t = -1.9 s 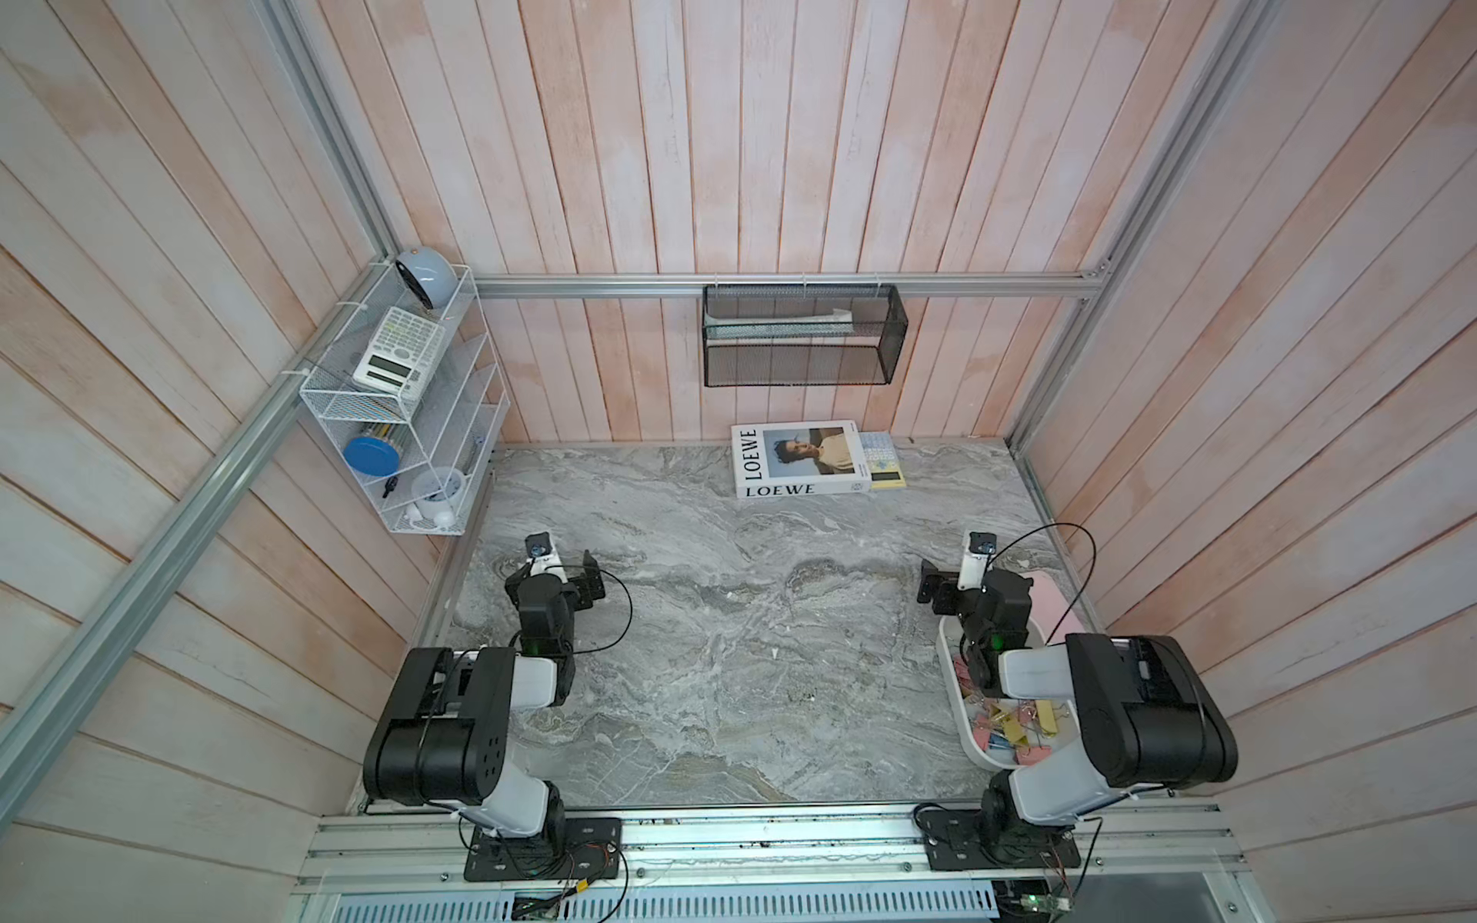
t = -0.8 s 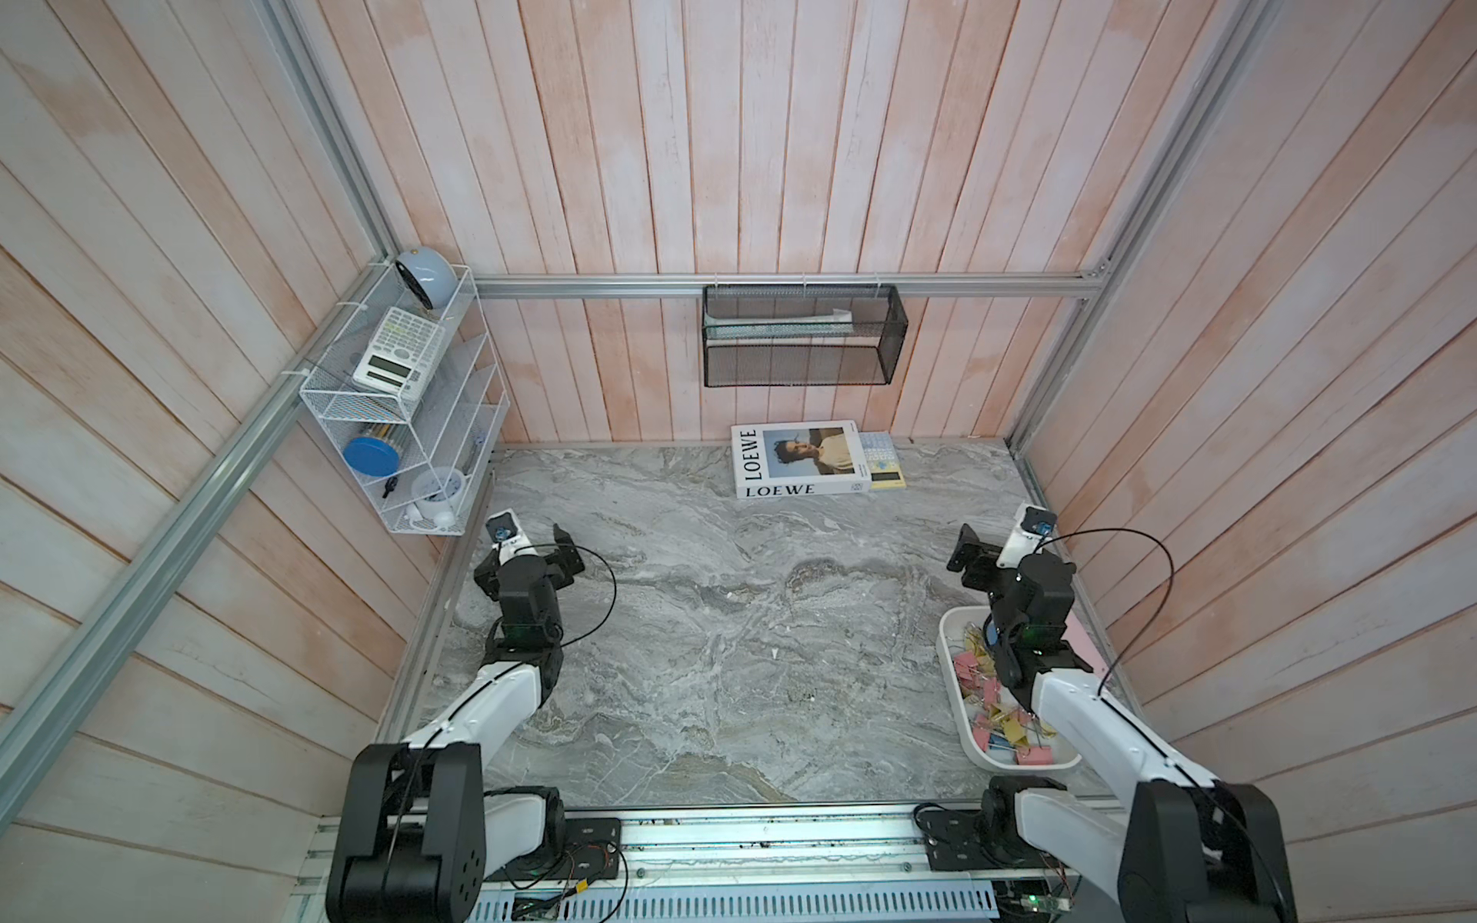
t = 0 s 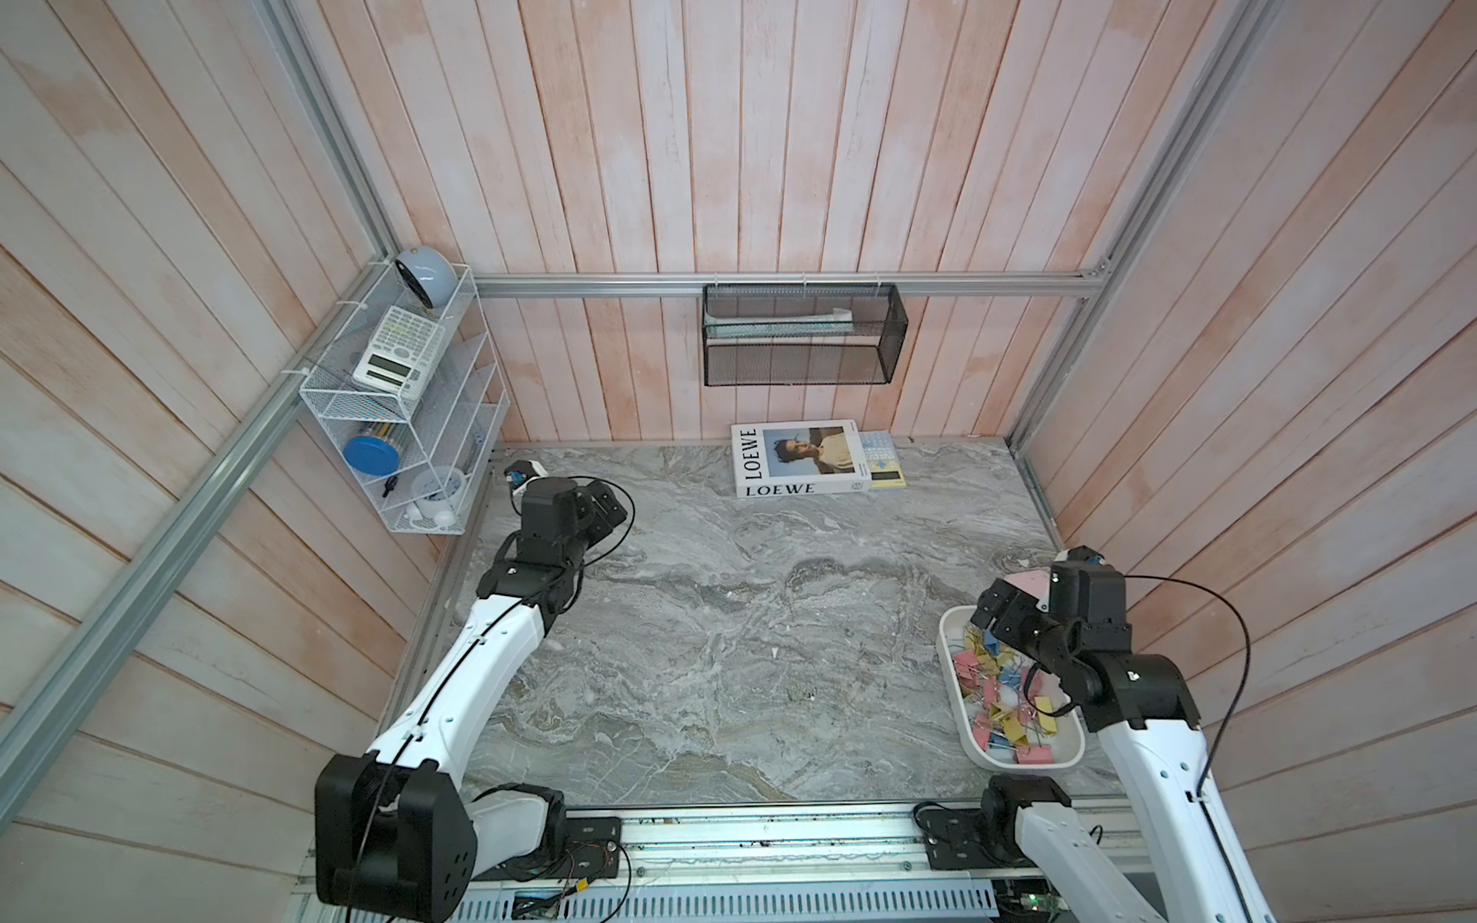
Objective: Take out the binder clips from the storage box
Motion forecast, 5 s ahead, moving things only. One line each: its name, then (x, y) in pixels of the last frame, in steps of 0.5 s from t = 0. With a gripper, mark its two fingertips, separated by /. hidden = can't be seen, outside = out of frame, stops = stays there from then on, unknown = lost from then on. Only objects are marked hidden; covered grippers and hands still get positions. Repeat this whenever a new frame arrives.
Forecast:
white storage box: (1008, 688) (1008, 688) (1005, 687) (988, 683) (870, 616) (810, 575) (798, 600) (775, 598) stops
blue binder clip: (990, 639) hidden hidden (976, 637) (868, 577) (810, 540) (803, 565) (778, 565) stops
yellow binder clip: (981, 658) hidden hidden (965, 655) (854, 591) (794, 551) (785, 575) (764, 572) stops
yellow binder clip: (990, 692) (990, 692) (987, 692) (969, 690) (859, 623) (798, 581) (782, 607) (764, 607) stops
pink binder clip: (995, 713) (995, 713) (992, 713) (976, 711) (859, 639) (798, 595) (782, 621) (764, 621) stops
pink binder clip: (983, 738) (983, 738) (978, 737) (951, 729) (838, 658) (780, 614) (766, 641) (748, 646) stops
pink binder clip: (967, 676) (967, 676) (964, 676) (946, 674) (838, 609) (780, 568) (768, 591) (745, 591) stops
robot's left gripper: (562, 526)/(608, 491) (567, 544)/(615, 508) (563, 565)/(612, 530) (558, 577)/(610, 543) (544, 592)/(599, 558) (536, 610)/(592, 575) (536, 615)/(593, 580) (541, 619)/(598, 586) (544, 620)/(600, 586) (596, 602)/(649, 576) (695, 554)/(748, 543)
robot's right gripper: (983, 596)/(1044, 631) (951, 629)/(1003, 645) (942, 640)/(962, 644) (920, 644)/(925, 644) (816, 579)/(821, 579) (763, 539)/(767, 540) (749, 567)/(754, 567) (723, 568)/(728, 568) (701, 570)/(734, 569) (740, 533)/(801, 527) (873, 552)/(935, 563)

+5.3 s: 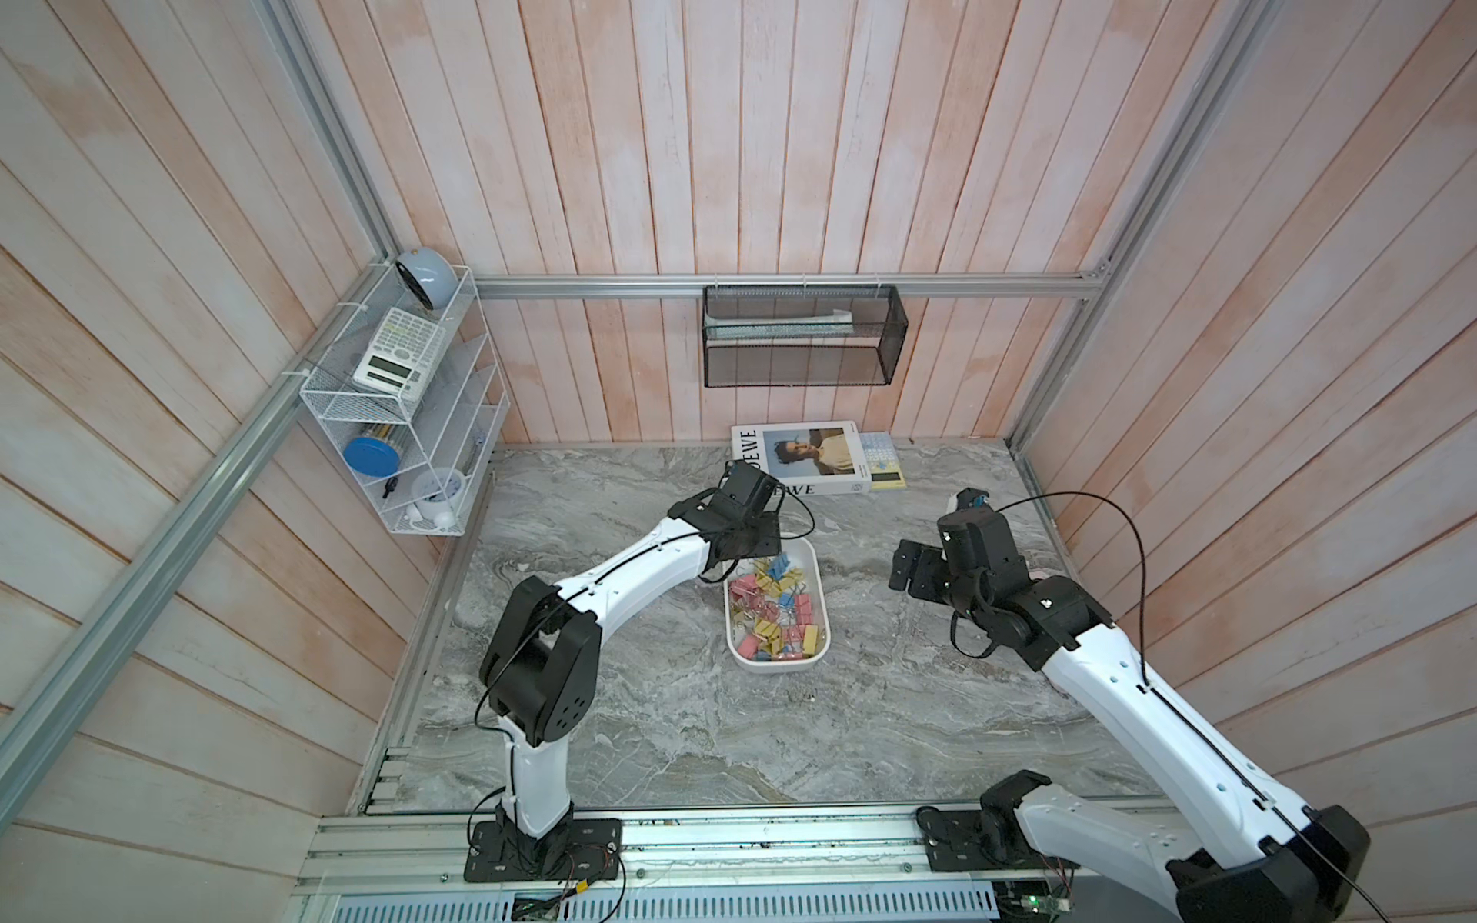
blue binder clip: (778, 565) (778, 565) (775, 563) (744, 550) (687, 562) (634, 589) (619, 598) (619, 598) (619, 598) (619, 598) hidden
yellow binder clip: (764, 572) (764, 572) (764, 572) (764, 572) (764, 572) (764, 572) (764, 572) (764, 572) (767, 571) (793, 569) (832, 576)
robot's left gripper: (739, 539)/(775, 535) (766, 550)/(784, 549) (775, 542)/(776, 542) (758, 534)/(760, 534) (651, 536)/(653, 535) (620, 575)/(622, 574) (605, 589)/(622, 573) (595, 583)/(625, 554) (593, 589)/(624, 559) (597, 578)/(628, 548) (628, 583)/(665, 554)
robot's right gripper: (895, 555)/(958, 569) (900, 565)/(963, 578) (890, 575)/(951, 587) (873, 566)/(932, 575) (812, 551)/(869, 547) (767, 557)/(800, 549) (745, 571)/(764, 563) (740, 571)/(756, 563) (753, 560)/(755, 559) (790, 538)/(792, 537) (863, 558)/(865, 557)

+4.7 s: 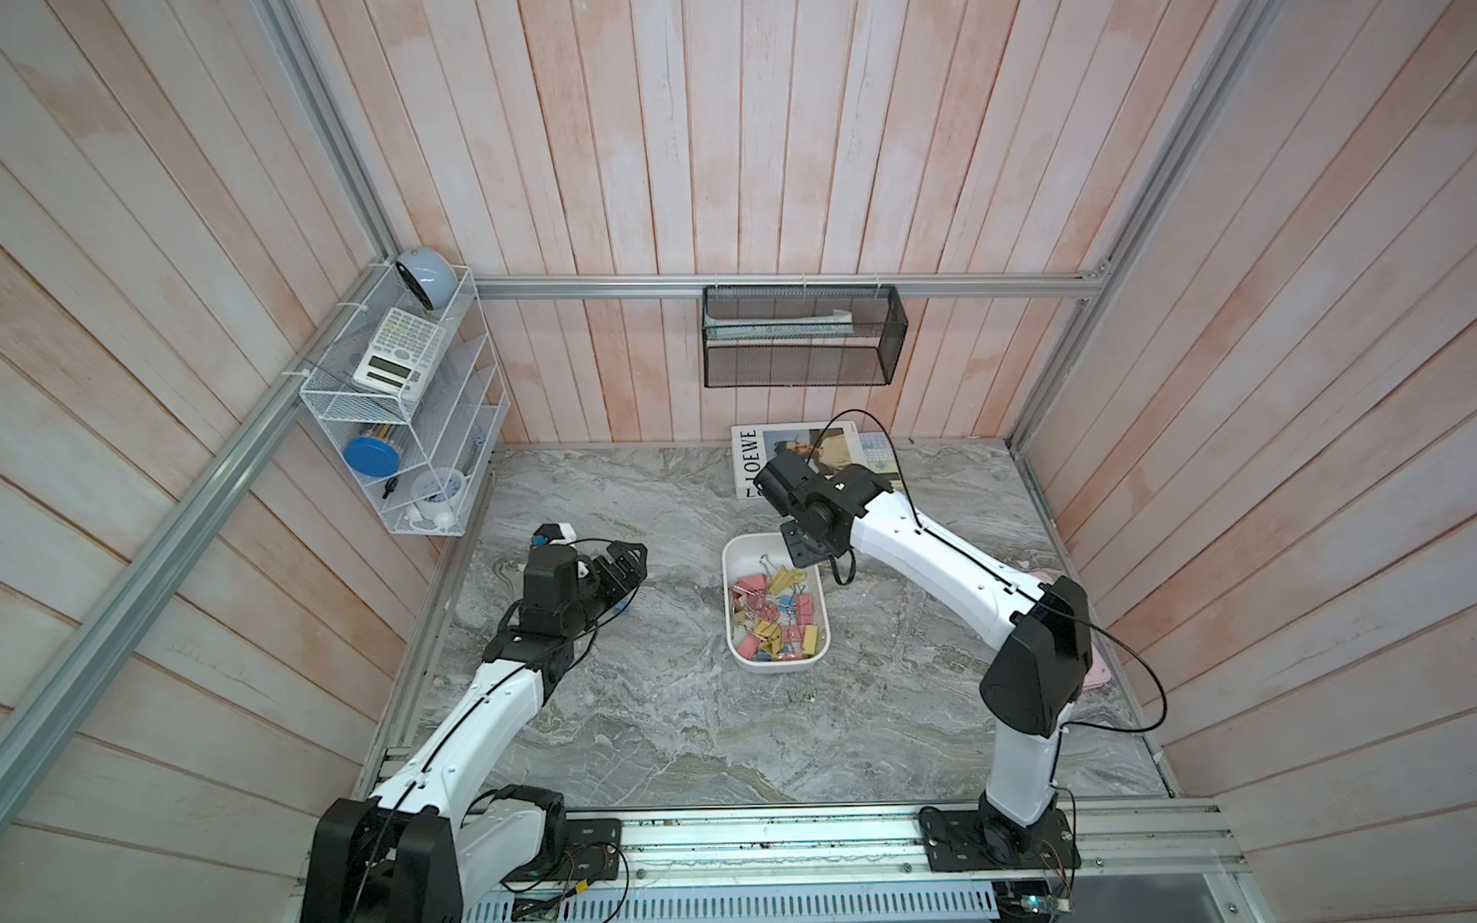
yellow binder clip: (812, 568) (849, 583) (870, 591) stops
robot's left gripper: (609, 580)/(644, 548) (635, 584)/(673, 554) (674, 582)/(712, 559) (746, 589)/(766, 583) (758, 609)/(769, 607) (764, 600)/(766, 599) (749, 571)/(751, 571) stops
robot's right gripper: (820, 541)/(822, 540) (876, 564)/(878, 564) (855, 574)/(881, 567) (858, 553)/(911, 546) (865, 558)/(925, 552) (862, 557)/(923, 552) (813, 556)/(866, 551) (773, 589)/(793, 580) (753, 585)/(764, 579) (748, 590)/(762, 582) (748, 594)/(752, 591)

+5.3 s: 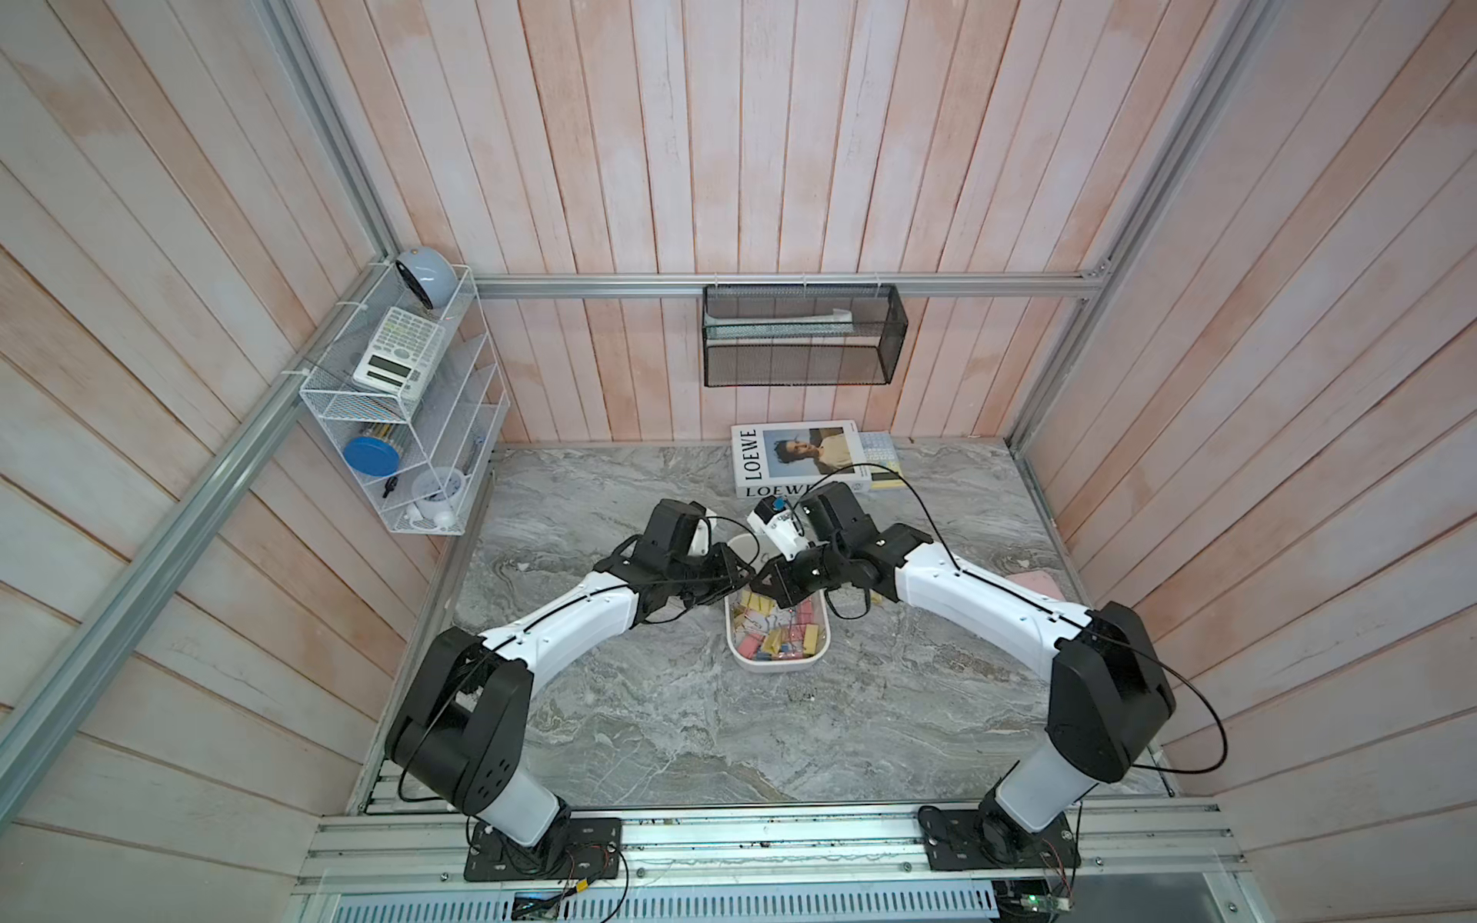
yellow binder clip: (759, 600) (764, 590) (768, 581) (835, 551) stops
robot's left gripper: (746, 580)/(757, 574) (715, 575)/(755, 550) (633, 562)/(675, 531) (591, 588)/(635, 550) (584, 602)/(631, 566) (623, 610)/(659, 592) (715, 605)/(735, 602) (768, 618)/(785, 617) (779, 621)/(795, 621) (786, 617)/(788, 617) (763, 578)/(766, 577)
robot's right gripper: (750, 588)/(751, 587) (746, 583)/(748, 583) (760, 562)/(762, 562) (852, 522)/(853, 523) (854, 535)/(855, 535) (849, 521)/(875, 532) (843, 534)/(890, 545) (852, 555)/(900, 562) (852, 555)/(899, 564) (853, 554)/(901, 564) (841, 554)/(889, 563)

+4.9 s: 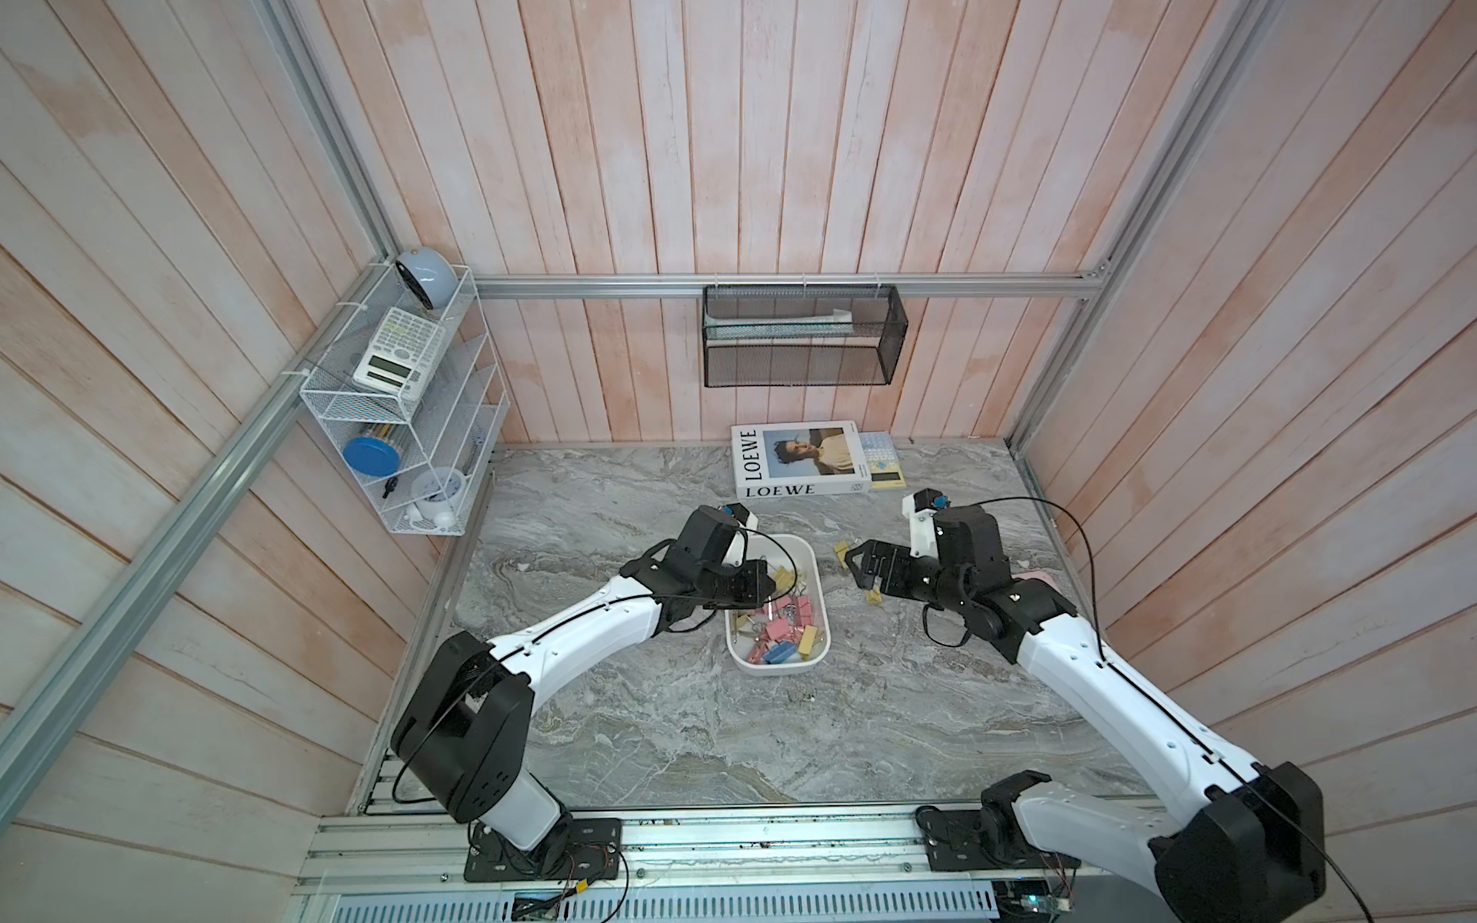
pink binder clip: (778, 616) (701, 612) (630, 651) (619, 649) (616, 651) (616, 651) (616, 651) (616, 651) hidden hidden hidden
pink binder clip: (757, 651) (757, 651) (757, 651) (757, 651) (757, 651) (763, 648) (798, 621) (855, 603) (868, 623) stops
robot's left gripper: (772, 587)/(774, 587) (666, 577)/(668, 576) (599, 629)/(601, 628) (578, 641)/(606, 613) (571, 645)/(610, 605) (570, 640)/(610, 601) (586, 621)/(627, 585) (639, 592)/(687, 567) (699, 585)/(745, 575) (752, 603)/(783, 607) (779, 626)/(802, 636)
robot's right gripper: (846, 556)/(894, 566) (807, 554)/(853, 556) (773, 562)/(819, 558) (757, 611)/(794, 599) (741, 639)/(770, 629) (769, 643)/(772, 642) (794, 603)/(797, 603) (888, 596)/(891, 596) (876, 620)/(879, 620) (875, 620)/(902, 629) (876, 601)/(919, 617)

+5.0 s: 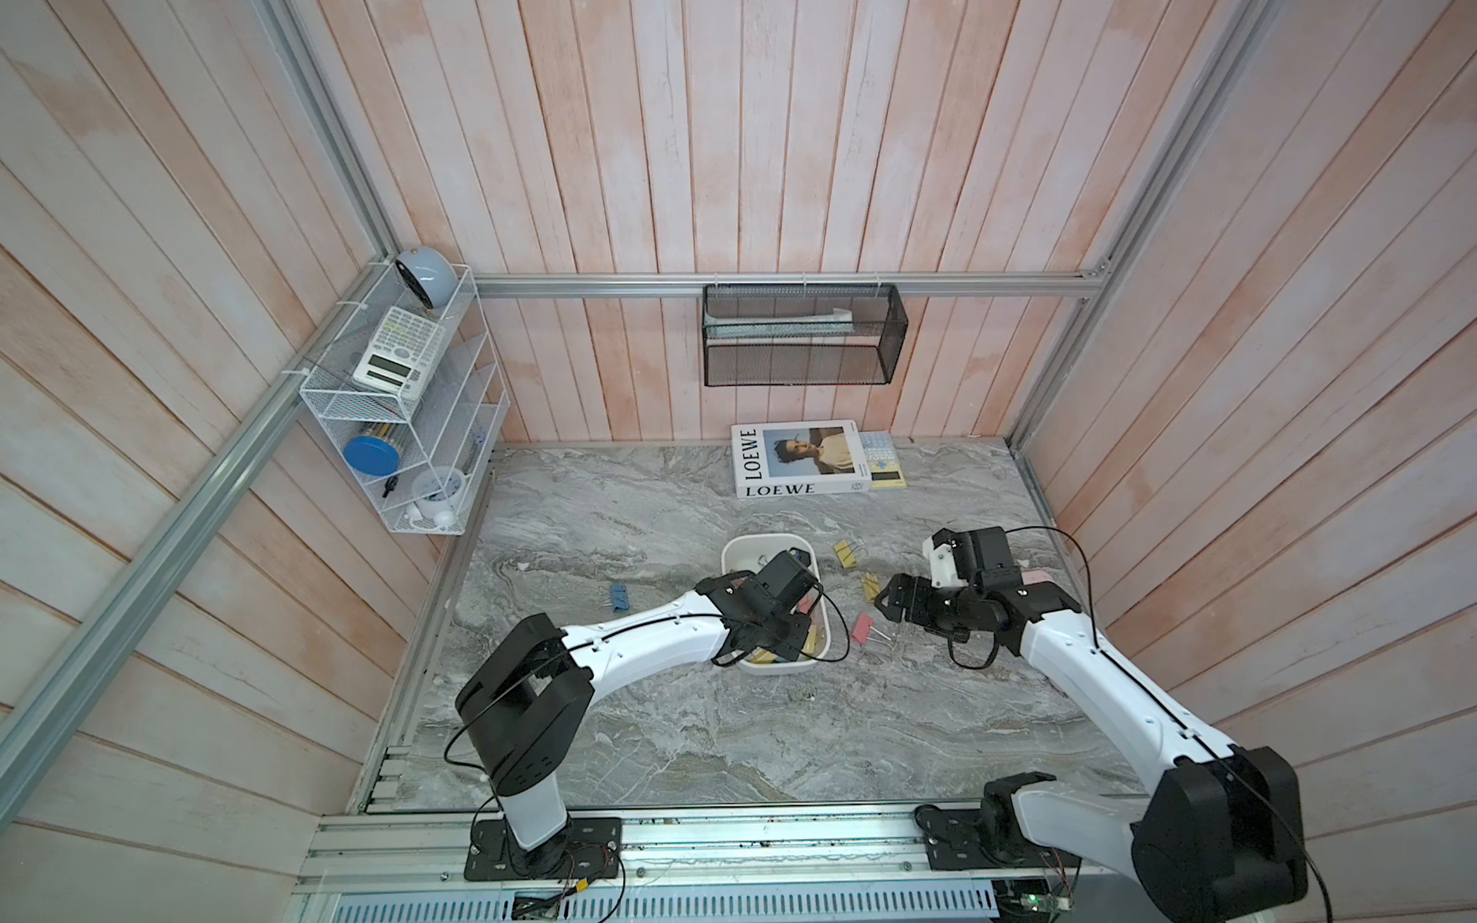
pink binder clip: hidden hidden hidden hidden (757, 598) (757, 598) (757, 598) (758, 598) (759, 598) (753, 585) (729, 542)
robot's left gripper: (779, 626)/(802, 636) (784, 635)/(801, 646) (790, 635)/(792, 636) (782, 613)/(784, 615) (721, 588)/(723, 588) (738, 577)/(741, 577) (767, 593)/(769, 593) (763, 584)/(764, 583) (771, 587)/(772, 586) (775, 588)/(776, 587) (685, 554)/(686, 553)
robot's right gripper: (876, 601)/(919, 617) (876, 604)/(921, 620) (877, 606)/(921, 622) (875, 600)/(918, 616) (839, 590)/(887, 599) (828, 590)/(877, 596) (837, 588)/(886, 594) (837, 589)/(887, 595) (837, 591)/(887, 597) (839, 590)/(888, 595) (823, 589)/(872, 593)

